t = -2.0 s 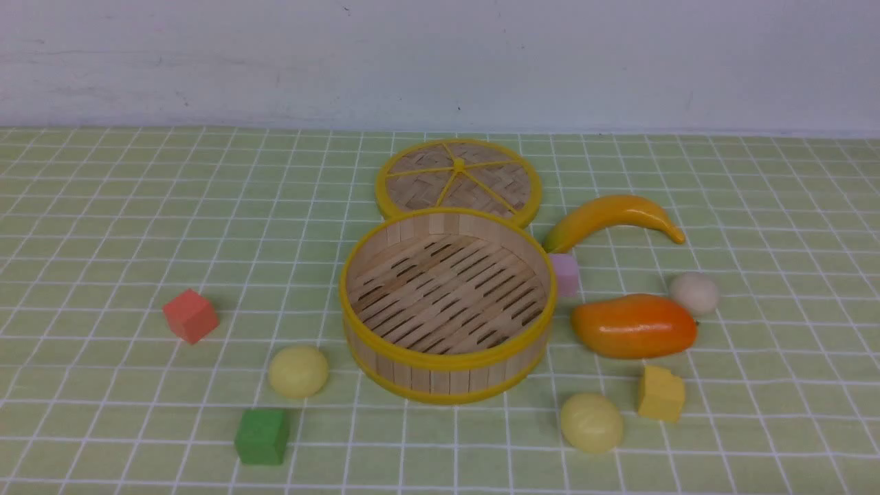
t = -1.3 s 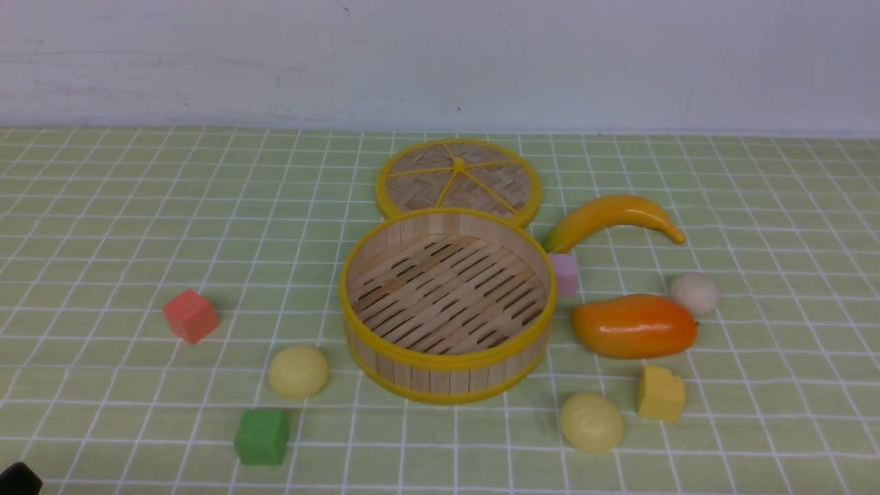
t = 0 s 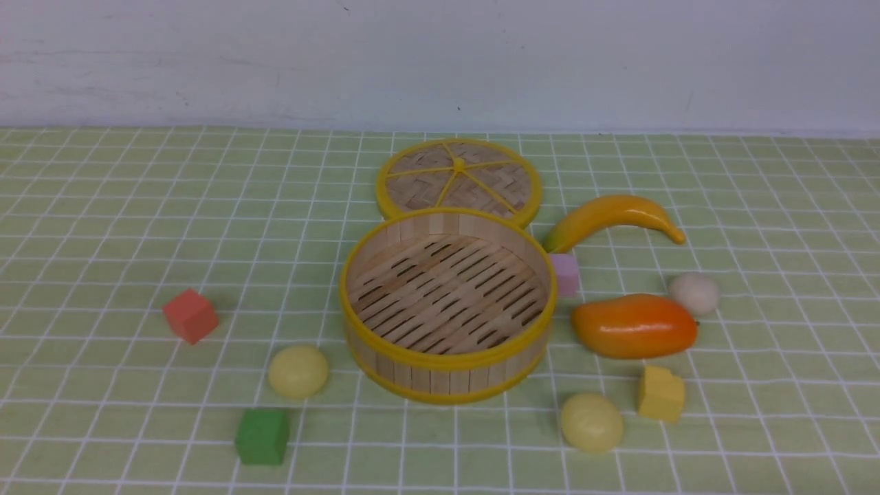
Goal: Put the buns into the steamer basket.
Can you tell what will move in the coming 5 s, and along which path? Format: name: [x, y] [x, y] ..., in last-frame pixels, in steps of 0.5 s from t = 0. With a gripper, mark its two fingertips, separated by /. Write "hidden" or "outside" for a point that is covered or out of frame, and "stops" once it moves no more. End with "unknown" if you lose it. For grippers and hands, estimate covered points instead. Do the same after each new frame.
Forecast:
yellow bun: [298, 371] [298, 371] [298, 371] [298, 375] [298, 374] [311, 282] [371, 278] [380, 290] stops
robot's left gripper: outside [191, 305]/[224, 302] [268, 338]/[296, 336] [285, 361]/[312, 359] [298, 364]/[300, 364] [303, 275]/[303, 275] [384, 244]/[384, 244] [369, 261]/[398, 254] [209, 94]/[259, 85] outside outside

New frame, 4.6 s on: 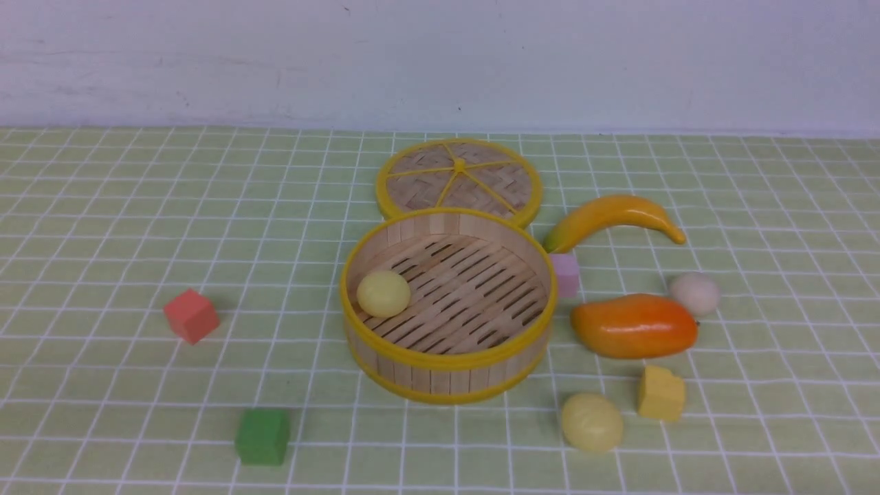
robot's right gripper: outside outside outside outside outside outside outside outside outside [698, 257]/[722, 253] [686, 279]/[710, 276]

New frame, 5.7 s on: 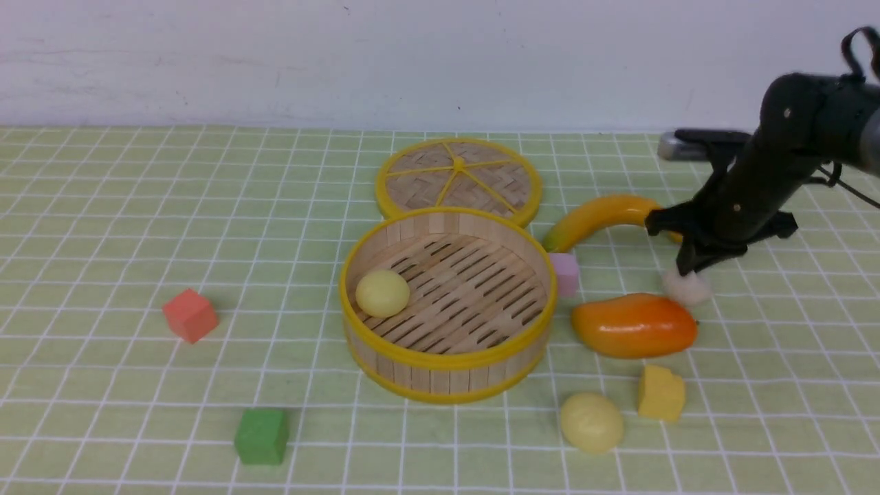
white bun: [687, 283] [567, 275] [470, 267] stops
yellow bun: [591, 422] [591, 422] [591, 422] [591, 422] [591, 422] [590, 425] [519, 293] [475, 289] [470, 318] stops
robot's right gripper: [682, 265]/[684, 265] [510, 208]/[511, 208] [474, 232]/[497, 229] [538, 297]/[575, 280] [578, 403]/[605, 385] [584, 417]/[593, 411] [530, 289]/[532, 288] [472, 299]/[478, 298] [484, 266]/[532, 264] [831, 268]/[838, 266] outside

